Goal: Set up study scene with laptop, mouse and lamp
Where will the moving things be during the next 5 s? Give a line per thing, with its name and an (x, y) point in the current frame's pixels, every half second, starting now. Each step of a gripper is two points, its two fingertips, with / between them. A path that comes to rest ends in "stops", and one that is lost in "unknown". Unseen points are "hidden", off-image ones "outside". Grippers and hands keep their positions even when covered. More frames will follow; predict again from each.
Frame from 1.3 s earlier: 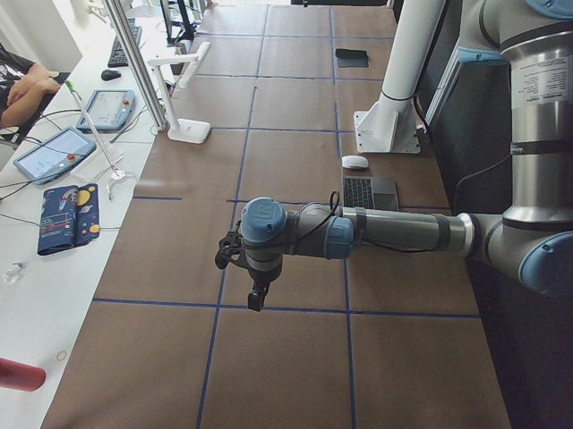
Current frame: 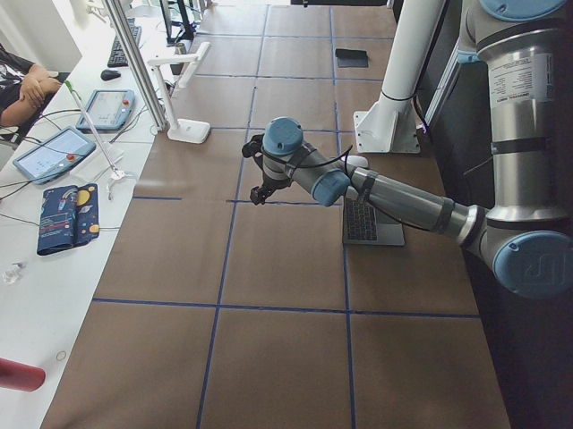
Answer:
grey laptop: (367, 206) (367, 206) (367, 206) (367, 206) (367, 206) (360, 204) (350, 201) (331, 190) (307, 179) (281, 167) (261, 151)
robot's left gripper: (263, 201)/(288, 186) (298, 171)/(323, 160) (318, 164)/(343, 157) (325, 171)/(349, 165) (333, 172)/(342, 170) (332, 170)/(334, 169) (322, 165)/(324, 165) (307, 149)/(308, 149) (285, 137)/(286, 137) (259, 126)/(261, 126) (239, 108)/(240, 108)

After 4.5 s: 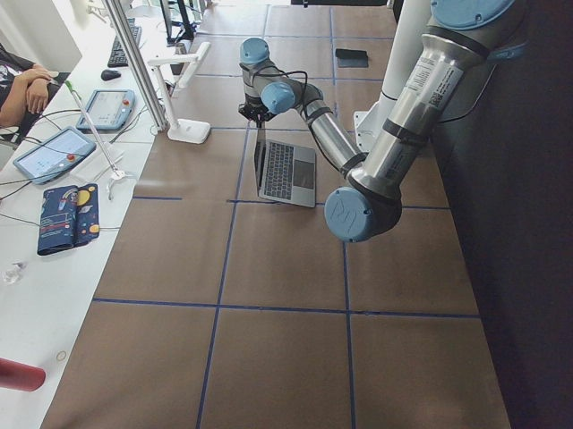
grey laptop: (281, 167) (261, 151) (253, 146) (246, 140) (241, 137) stops
robot's left gripper: (259, 126)/(261, 126) (239, 108)/(240, 108) (226, 99)/(228, 99) (221, 99)/(223, 99) (219, 105)/(224, 106) (213, 99)/(221, 100) (209, 113)/(219, 114) (212, 142)/(225, 143) (221, 169)/(237, 164) (224, 211)/(246, 193) (234, 243)/(253, 220)

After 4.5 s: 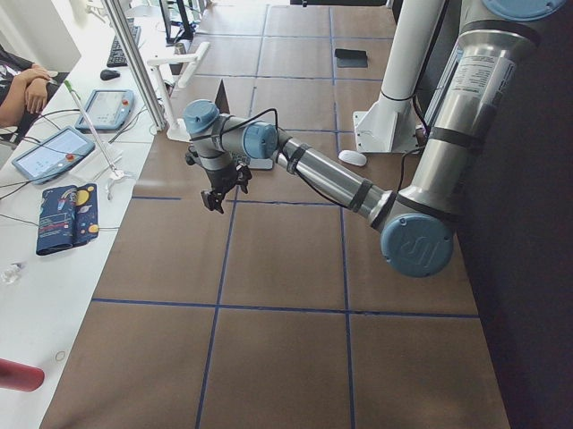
black mouse pad: (352, 58) (352, 58) (352, 58) (352, 58) (352, 58) (352, 58) (352, 58) (351, 59) (347, 60) (333, 67) (313, 76)
robot's left gripper: (224, 211)/(246, 193) (234, 243)/(253, 220) (236, 241)/(254, 218) (240, 235)/(258, 212) (244, 231)/(261, 208) stops
robot's right gripper: (308, 8)/(306, 1) (308, 9)/(305, 3) (317, 22)/(316, 17) (330, 29)/(330, 25) (337, 36)/(336, 32) (341, 50)/(341, 44) (345, 55)/(345, 50) (345, 53)/(345, 52) (343, 52)/(343, 52) (328, 58)/(328, 58) (308, 67)/(309, 67)

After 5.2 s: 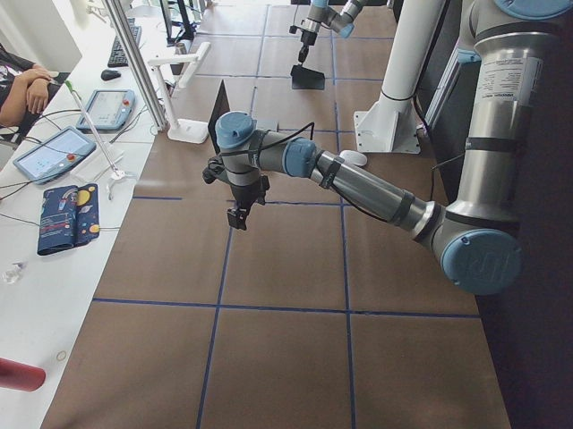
black mouse pad: (307, 79) (290, 86) (273, 94) (256, 102) stops
robot's left gripper: (244, 228)/(261, 205) (244, 228)/(261, 205) (244, 227)/(261, 204) (244, 226)/(261, 203) (246, 214)/(261, 191) (264, 187)/(273, 165) (287, 172)/(296, 153) (309, 162)/(318, 145) (332, 157)/(339, 141) (348, 154)/(355, 140) (348, 160)/(356, 146)
robot's right gripper: (301, 71)/(301, 71) (277, 79)/(277, 79) (256, 90)/(256, 90) (252, 89)/(254, 87) (252, 78)/(256, 72) (260, 62)/(262, 56) (272, 43)/(272, 36) (291, 28)/(288, 21) (302, 11)/(298, 3) stops

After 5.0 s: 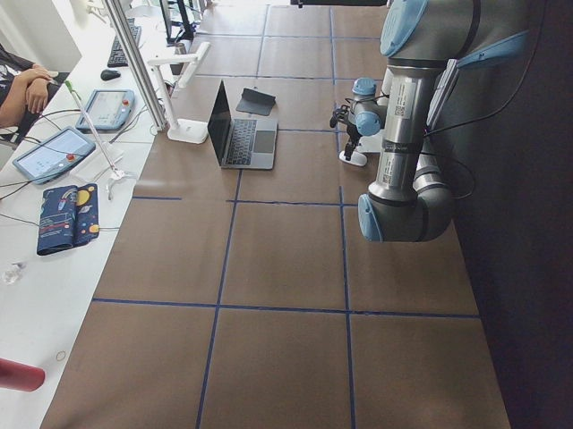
white computer mouse: (353, 158) (353, 158) (352, 156) (351, 151) (338, 141) (319, 128) (300, 116) (282, 103) (263, 91) stops
robot's left gripper: (348, 160)/(356, 146) (349, 163)/(356, 149) (350, 163)/(356, 152) (350, 159)/(355, 149) (338, 146)/(343, 137) (318, 133)/(323, 123) (299, 121)/(303, 112) (280, 109)/(283, 100) (261, 96)/(264, 87) (254, 93)/(255, 85) (258, 96)/(260, 89)

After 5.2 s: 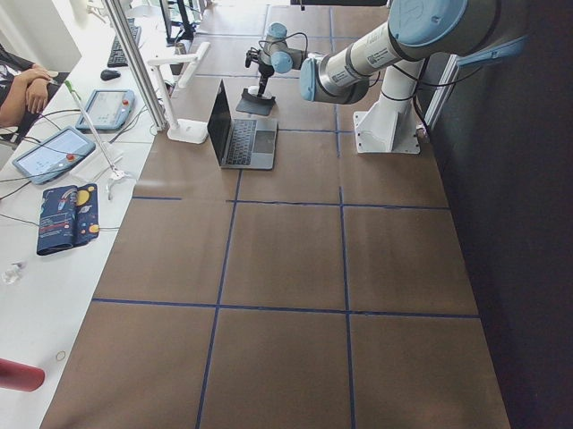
robot's left gripper: (260, 97)/(262, 89) (262, 92)/(264, 79) (261, 93)/(263, 79) (268, 113)/(273, 99) (271, 140)/(282, 126) (267, 175)/(281, 160) (266, 221)/(279, 201) (272, 256)/(280, 231) (277, 275)/(285, 248) (280, 302)/(288, 273) (289, 320)/(295, 288)

